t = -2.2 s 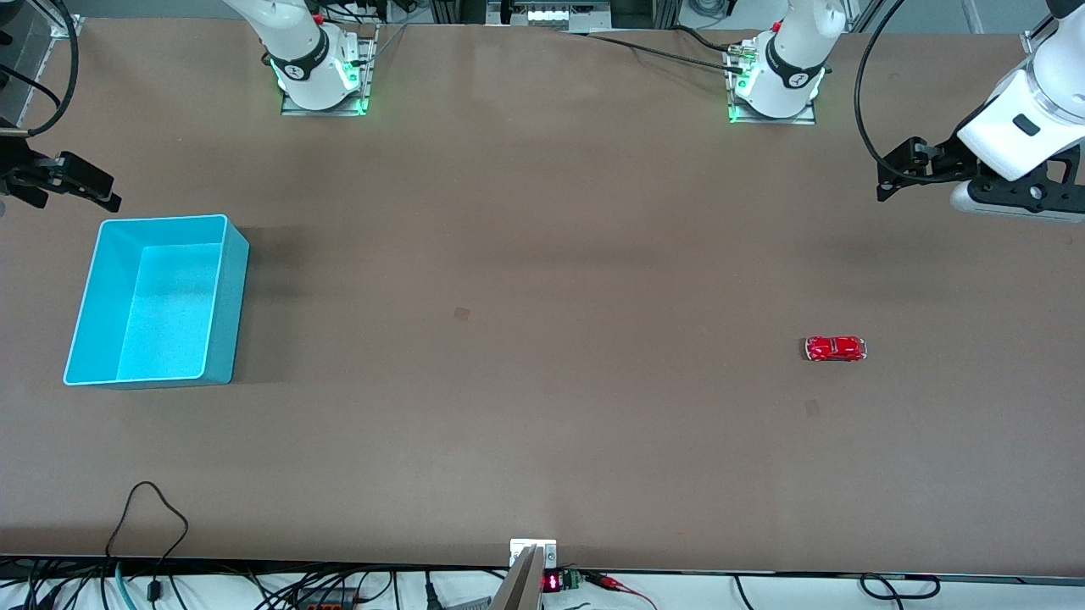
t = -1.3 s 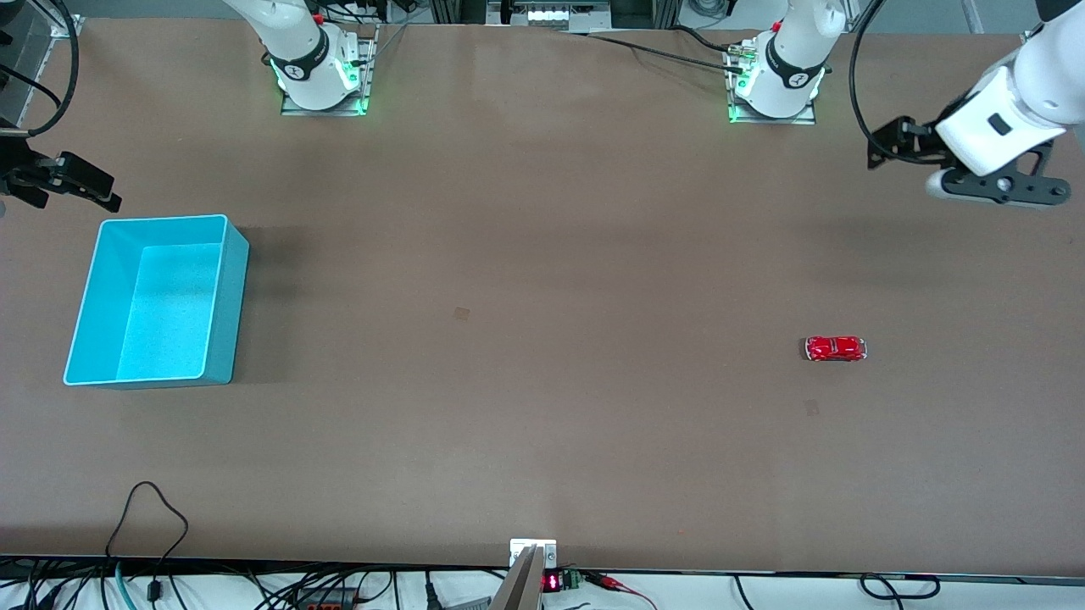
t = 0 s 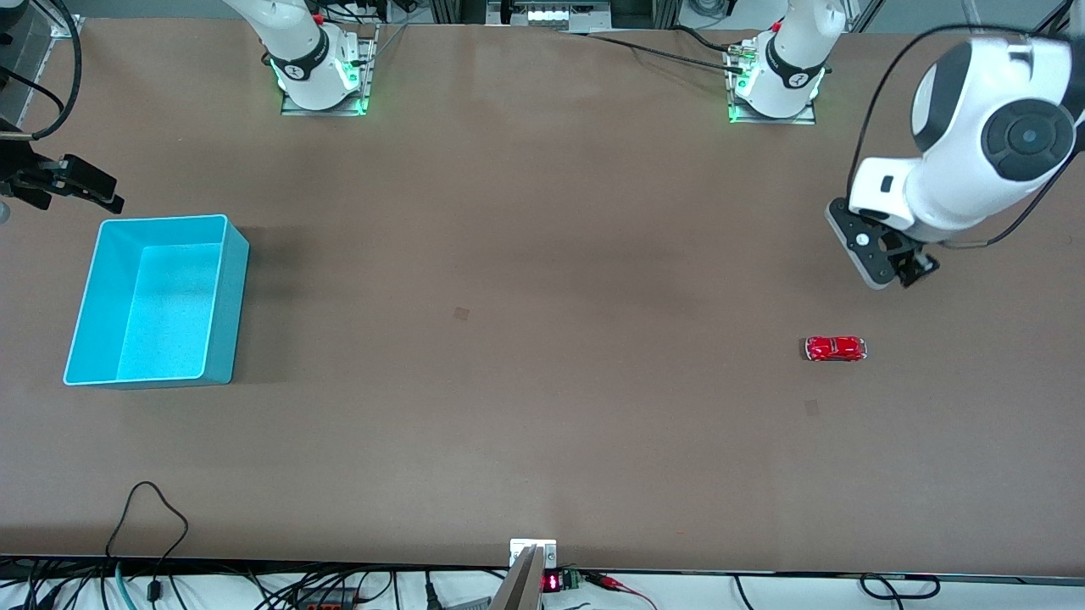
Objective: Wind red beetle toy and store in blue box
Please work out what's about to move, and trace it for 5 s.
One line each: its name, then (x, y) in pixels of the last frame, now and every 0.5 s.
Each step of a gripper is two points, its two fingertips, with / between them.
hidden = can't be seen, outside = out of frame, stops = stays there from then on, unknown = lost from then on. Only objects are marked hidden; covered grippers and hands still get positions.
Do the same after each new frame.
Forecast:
red beetle toy car: (834, 347) (834, 347) (834, 347) (834, 347) (835, 347) (870, 347) (901, 346) (911, 346) (854, 346) (690, 344) (481, 340)
robot's left gripper: (854, 221)/(885, 269) (863, 294)/(878, 341) (840, 316)/(850, 360) (840, 331)/(844, 358) (839, 337)/(841, 355) (862, 336)/(865, 354) (917, 334)/(921, 352) (918, 335)/(922, 352) (916, 329)/(922, 367) (949, 279)/(966, 327) (995, 227)/(1031, 276)
robot's right gripper: (55, 203)/(121, 206) (55, 203)/(121, 206) (65, 205)/(131, 206) (65, 207)/(131, 208) (66, 208)/(132, 210) (65, 210)/(132, 212) (68, 212)/(135, 213) stops

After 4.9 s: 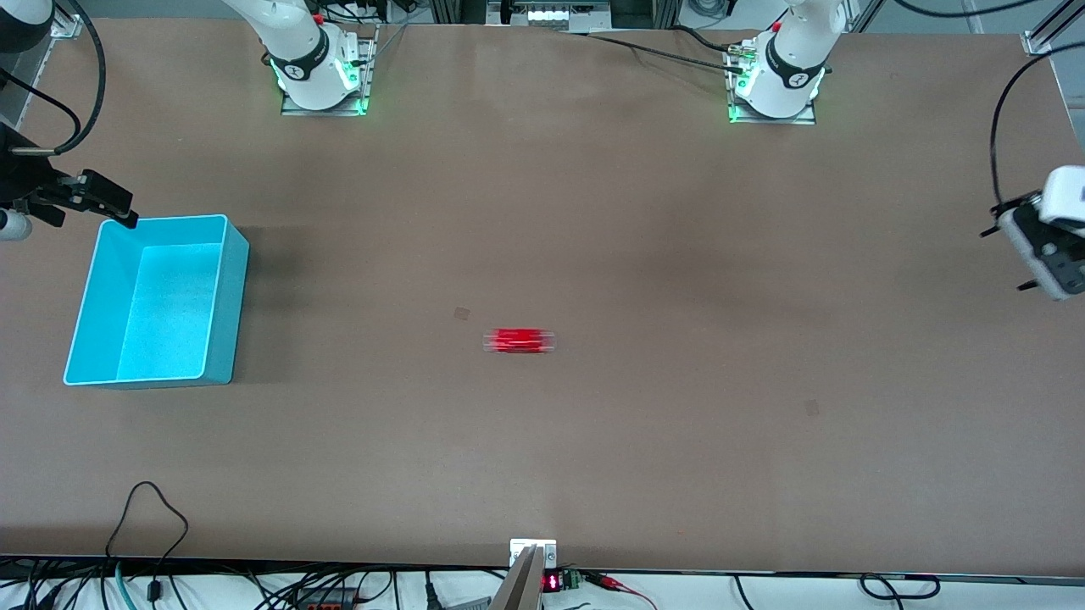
red beetle toy car: (519, 341) (329, 335) (273, 334) stops
robot's left gripper: (987, 235)/(1020, 283) (978, 211)/(1018, 260) (951, 207)/(999, 254) (918, 211)/(981, 232) (901, 190)/(970, 194) (909, 199)/(978, 202) stops
robot's right gripper: (69, 220)/(135, 221) (68, 221)/(134, 222) (68, 224)/(134, 226) (71, 234)/(138, 235) (107, 251)/(170, 250) (161, 279)/(220, 275) (212, 309)/(264, 293) (230, 324)/(265, 287) (255, 338)/(271, 294) (271, 351)/(278, 308) (279, 348)/(284, 307)

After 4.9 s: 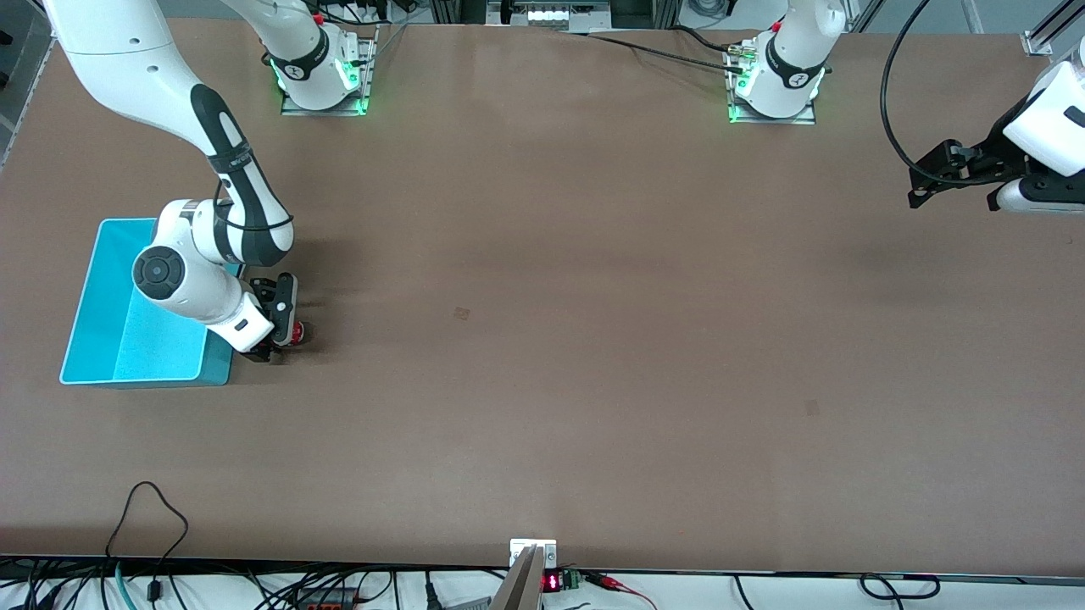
red beetle toy car: (273, 334) (273, 337) (256, 341) (183, 315) (162, 305) (159, 293) (171, 294) (183, 298) stops
robot's right gripper: (278, 348)/(283, 306) (280, 344)/(282, 322) (266, 351)/(273, 328) (176, 327)/(189, 304) (166, 306)/(187, 295) (158, 293)/(179, 291) (162, 301)/(182, 300) (171, 303)/(195, 302) (118, 296)/(166, 293) (138, 264)/(192, 267) (85, 243)/(141, 254)

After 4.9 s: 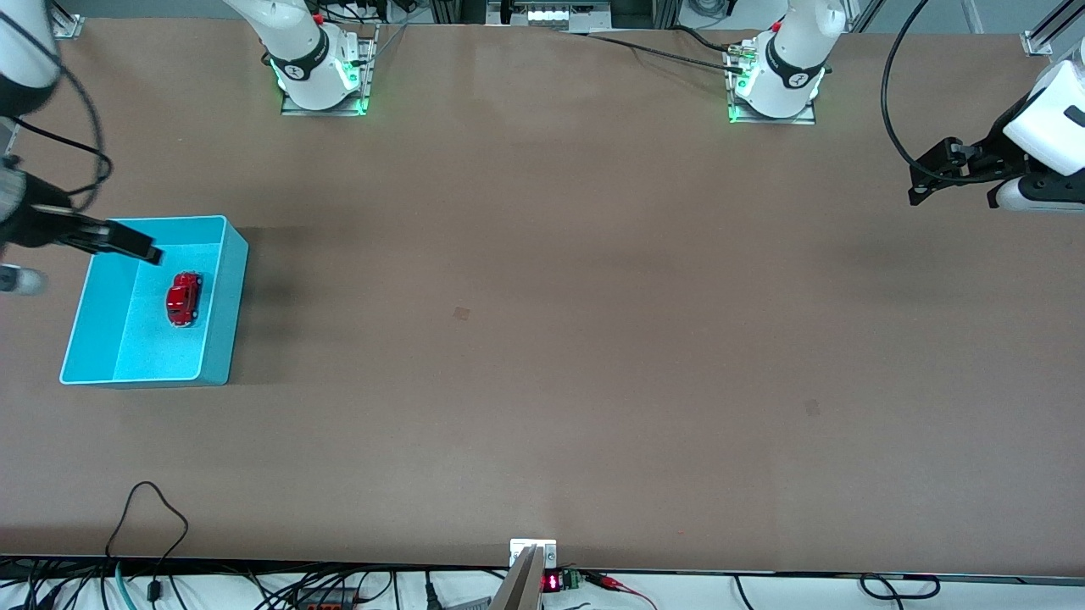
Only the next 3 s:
robot's right gripper: (105, 247)/(162, 256) (24, 217)/(86, 227) (52, 207)/(121, 212) (53, 199)/(118, 203) (46, 195)/(112, 198) (45, 182)/(112, 185) (43, 177)/(109, 181)

